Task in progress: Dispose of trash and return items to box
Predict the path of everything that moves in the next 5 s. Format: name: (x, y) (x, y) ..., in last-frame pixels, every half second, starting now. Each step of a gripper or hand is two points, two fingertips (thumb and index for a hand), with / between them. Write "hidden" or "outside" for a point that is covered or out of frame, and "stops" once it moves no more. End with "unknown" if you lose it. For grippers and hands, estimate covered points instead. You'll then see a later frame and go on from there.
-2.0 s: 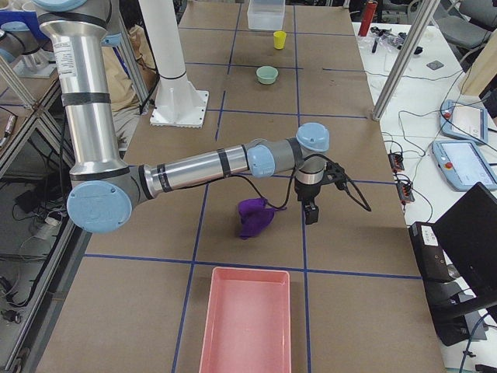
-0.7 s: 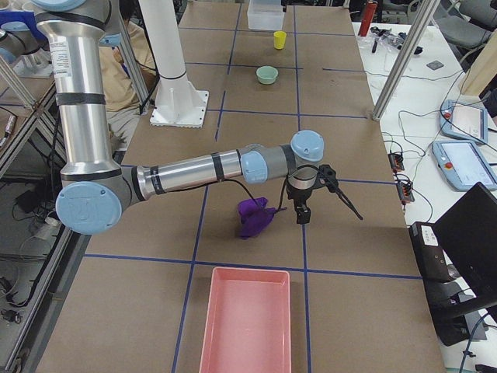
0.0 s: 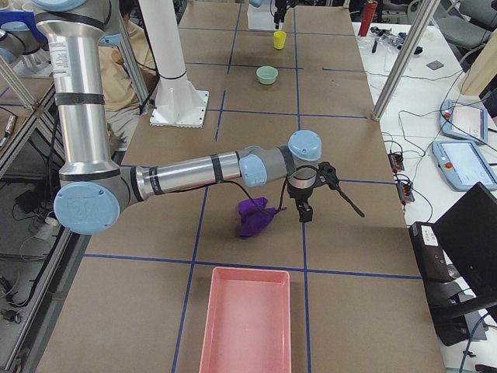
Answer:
yellow cup: (280, 40) (280, 40) (280, 39) (283, 36) (286, 32) (294, 12) hidden hidden (270, 1) (269, 8) (267, 15)
hand on the left: outside outside outside outside (122, 130)/(117, 136) (129, 122)/(124, 127) (133, 116)/(128, 121) (123, 122)/(119, 127) (110, 132)/(107, 137) outside outside
robot's left gripper: (281, 26)/(276, 31) (284, 29)/(279, 35) (283, 34)/(278, 40) (281, 42)/(279, 44) (286, 33)/(286, 33) (297, 6)/(297, 7) outside outside outside (269, 6)/(269, 7) (269, 15)/(268, 16)
robot's right gripper: (293, 198)/(303, 220) (293, 199)/(302, 221) (293, 199)/(302, 222) (293, 196)/(302, 219) (295, 189)/(302, 211) (295, 181)/(300, 203) (290, 178)/(291, 200) (272, 190)/(269, 211) (267, 195)/(263, 216) (265, 196)/(262, 216) (264, 200)/(261, 220)

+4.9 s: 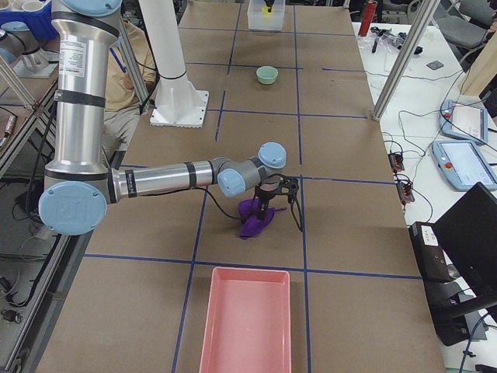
purple cloth: (256, 217) (256, 217) (258, 215) (265, 208) (267, 221) (260, 253) (250, 297) (242, 333) stops
light green bowl: (267, 75) (267, 75) (267, 75) (267, 75) (267, 75) (267, 75) (267, 75) (267, 75) (267, 75) (272, 66) (279, 55)
green-handled grabber stick: (106, 159) hidden hidden hidden (94, 145) (95, 144) (97, 141) (98, 138) (101, 138) (102, 140) (103, 143)
hand on the left: outside outside outside outside (97, 129)/(94, 134) (96, 126)/(93, 132) (95, 121)/(91, 128) (95, 118)/(91, 125) (98, 121)/(93, 128) (99, 119)/(95, 127) (99, 115)/(96, 125)
robot's left gripper: (269, 15)/(268, 15) (274, 13)/(271, 16) (284, 6)/(281, 9) (284, 18)/(283, 21) (277, 40)/(277, 43) (272, 51)/(271, 56) (265, 60)/(264, 65) (265, 65)/(264, 72) (267, 68)/(267, 74) (268, 70)/(268, 71) (277, 52)/(277, 52)
robot's right gripper: (264, 198)/(261, 219) (264, 205)/(260, 225) (265, 208)/(264, 216) (273, 198)/(273, 199) (277, 201)/(276, 201) (264, 251)/(264, 251) (250, 306)/(250, 307) (249, 328)/(249, 329) (250, 327)/(250, 334) (268, 299)/(270, 321) (291, 231)/(293, 259)

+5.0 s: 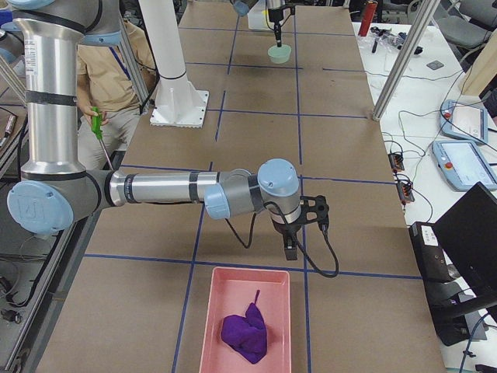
light green bowl: (280, 54) (284, 24) (283, 6) (277, 3) (272, 6) (269, 9) stops
green-handled grabber stick: (103, 143) (103, 137) (106, 133) (114, 126) (125, 114) (132, 107) stops
hand on the left: (99, 115)/(96, 124) (99, 106)/(96, 114) (103, 98)/(101, 105) (111, 94)/(110, 101) (118, 95)/(121, 100) (125, 95)/(128, 101) (126, 99)/(130, 105) (125, 95)/(127, 101) (123, 88)/(121, 95) stops
hand on the right: (104, 117)/(102, 124) outside (111, 95)/(110, 101) (116, 94)/(115, 100) (124, 92)/(125, 99) (126, 89)/(126, 96) (120, 83)/(119, 90) (115, 78)/(113, 85) (112, 75)/(107, 80) stops
robot's left gripper: (279, 48)/(279, 48) (288, 15)/(288, 15) outside outside outside outside outside/(285, 2) (287, 0)/(284, 7) (280, 4)/(278, 9) stops
robot's right gripper: (292, 227)/(294, 255) (293, 199)/(294, 225) (292, 193)/(293, 218) (293, 191)/(294, 216) (292, 191)/(293, 215) (294, 188)/(296, 212) (299, 185)/(300, 209) (289, 194)/(292, 218) (284, 196)/(289, 219) stops

